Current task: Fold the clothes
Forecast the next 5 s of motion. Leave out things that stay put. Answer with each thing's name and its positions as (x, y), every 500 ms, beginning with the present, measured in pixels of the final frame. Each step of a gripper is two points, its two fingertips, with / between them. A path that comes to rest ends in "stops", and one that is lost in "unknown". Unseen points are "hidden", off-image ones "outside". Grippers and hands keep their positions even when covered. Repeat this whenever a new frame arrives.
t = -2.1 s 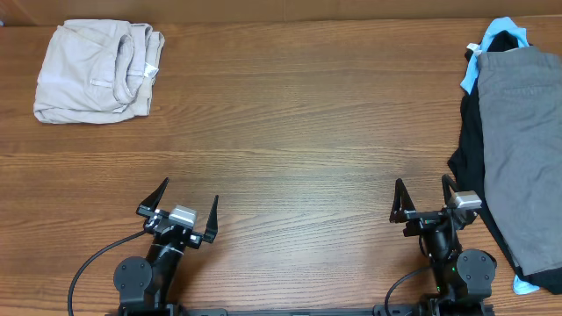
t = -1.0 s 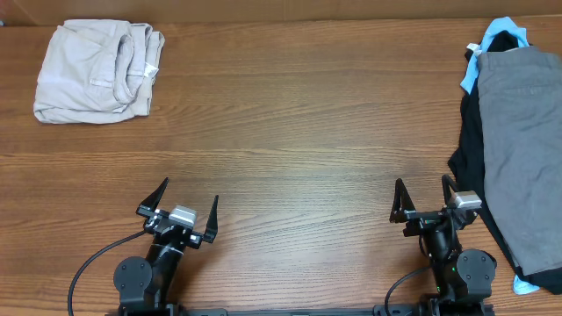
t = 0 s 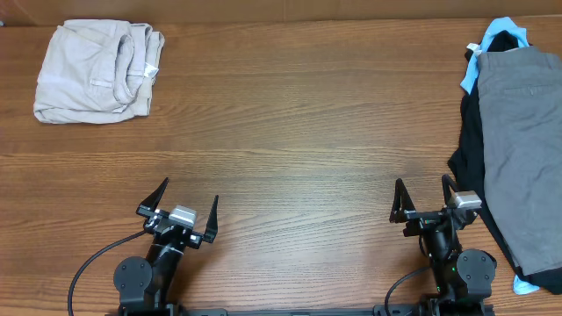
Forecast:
robot's left gripper: (169, 180)/(215, 196) (169, 180)/(215, 196) (169, 180)/(215, 196) (169, 180)/(215, 196) (169, 180)/(215, 196) (169, 180)/(215, 196) (169, 180)/(215, 196) (169, 180)/(215, 196) (173, 180)/(219, 197) (162, 159)/(212, 176) (163, 102)/(208, 111)
robot's right gripper: (398, 181)/(442, 176) (398, 181)/(442, 176) (398, 181)/(442, 176) (398, 181)/(442, 176) (398, 181)/(442, 176) (398, 181)/(442, 176) (398, 181)/(442, 176) (398, 181)/(442, 176) (401, 178)/(446, 173) (417, 172)/(468, 163) (436, 96)/(492, 99)

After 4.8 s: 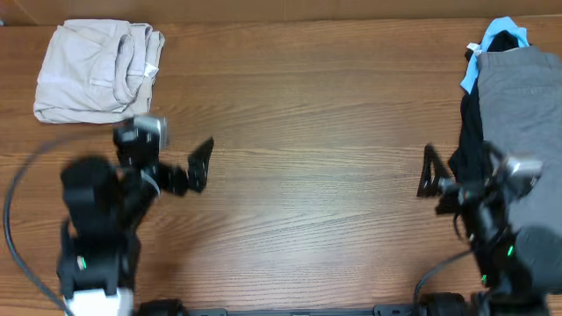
grey shorts: (536, 151) (536, 151) (536, 151) (536, 151) (536, 151) (536, 150) (536, 149) (482, 156) (429, 164) (418, 165) (418, 165)
robot's left gripper: (162, 123)/(210, 138) (171, 100)/(212, 103) (179, 104)/(217, 105) (180, 103)/(217, 104) (180, 103)/(217, 103) (179, 101)/(217, 101) (188, 92)/(205, 92) (190, 87)/(200, 87) (179, 89)/(194, 89) (178, 92)/(192, 92) (174, 97)/(187, 96)
robot's right gripper: (428, 142)/(482, 139) (430, 47)/(480, 54) (495, 73)/(540, 93) (472, 110)/(512, 127) (479, 122)/(506, 133) (497, 130)/(506, 134) (491, 123)/(491, 123) (385, 114)/(385, 114) (390, 105)/(423, 113) (401, 110)/(433, 115) (331, 132)/(358, 126)

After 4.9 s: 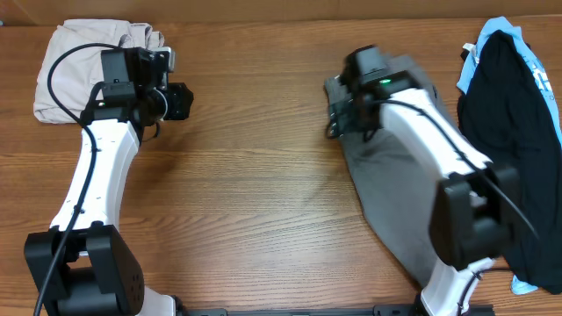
grey shorts: (418, 165) (418, 165) (418, 165) (374, 152) (339, 143) (340, 147) (339, 154) (339, 154) (339, 154) (338, 152) (335, 149)
robot's left gripper: (177, 97)/(191, 96) (170, 97)/(184, 96) (171, 97)/(183, 96) (174, 91)/(175, 91) (174, 74)/(174, 74) (192, 83)/(195, 84) (233, 110)/(249, 119) (240, 122)/(258, 138) (264, 115)/(282, 134) (273, 100)/(284, 109) (270, 73)/(270, 73)
robot's right gripper: (335, 126)/(365, 120) (336, 134)/(360, 130) (348, 139)/(350, 139) (353, 94)/(353, 94) (346, 74)/(346, 74) (326, 83)/(326, 83) (323, 87)/(323, 87) (324, 89)/(324, 89) stops

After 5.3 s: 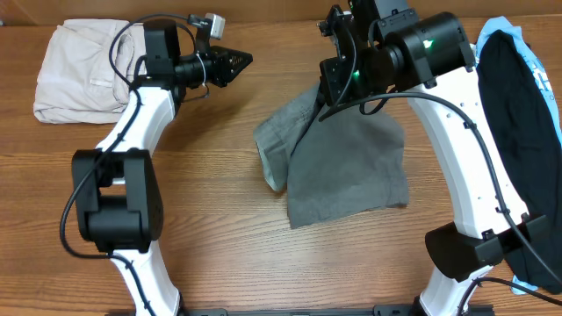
grey shorts: (338, 154) (335, 145) (317, 133) stops
robot's left gripper: (251, 57)/(251, 57) (247, 75)/(247, 75) (207, 80)/(215, 81) (191, 101)/(206, 102) (164, 98)/(188, 96) stops
robot's right gripper: (324, 89)/(324, 89) (324, 80)/(324, 80) (335, 48)/(377, 49) (295, 128)/(339, 121) (272, 189)/(298, 179) (286, 203)/(301, 197) (285, 208)/(304, 199) (271, 221)/(293, 206) (263, 223)/(287, 202) (265, 219)/(288, 198) (283, 204)/(297, 192)

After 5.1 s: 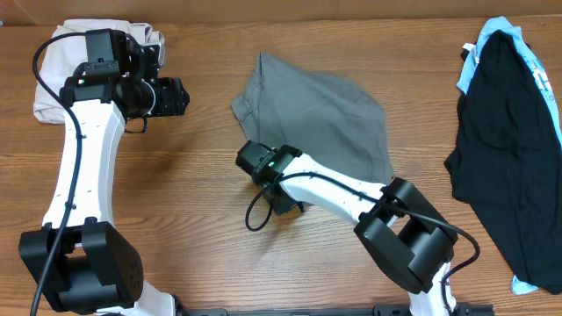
grey shorts: (314, 132) (315, 129) (323, 120) (341, 107) (345, 108) (345, 109) (345, 106) (333, 107) (288, 161) (308, 152) (309, 144)
robot's left gripper: (164, 101)/(188, 98) (166, 103)/(187, 100) (180, 114)/(198, 113) (242, 142)/(261, 147) (267, 150)/(288, 162) (262, 158)/(284, 171) (265, 163)/(265, 163) (211, 61)/(212, 61) (148, 78)/(148, 78) (203, 57)/(203, 57) (191, 47)/(221, 52)
robot's right gripper: (291, 198)/(299, 192) (309, 172)/(314, 169) (363, 91)/(363, 91) (432, 59)/(432, 59) (430, 60)/(430, 60) (430, 62)/(430, 62) (430, 66)/(430, 66) (444, 78)/(444, 78) (452, 114)/(452, 114) (421, 102)/(421, 102) (414, 86)/(440, 95)

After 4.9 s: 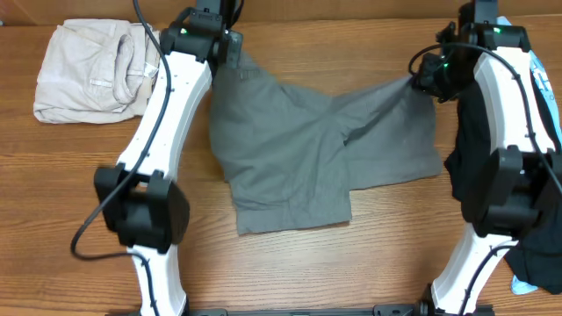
robot's left gripper: (205, 44)/(217, 46) (165, 44)/(212, 44) (130, 24)/(191, 24) (136, 28)/(195, 29) (152, 42)/(205, 42) (158, 45)/(209, 45) (161, 46)/(212, 46) (161, 46)/(212, 47) (158, 39)/(210, 40) (158, 39)/(210, 40) (161, 43)/(212, 44)
robot's right gripper: (412, 86)/(430, 91) (412, 85)/(439, 96) (365, 110)/(398, 115) (328, 173)/(361, 175) (321, 199)/(350, 201) (328, 215)/(347, 217) (332, 218)/(332, 218) (326, 161)/(351, 159) (272, 221)/(300, 200) (291, 214)/(314, 200) (316, 208)/(316, 208)

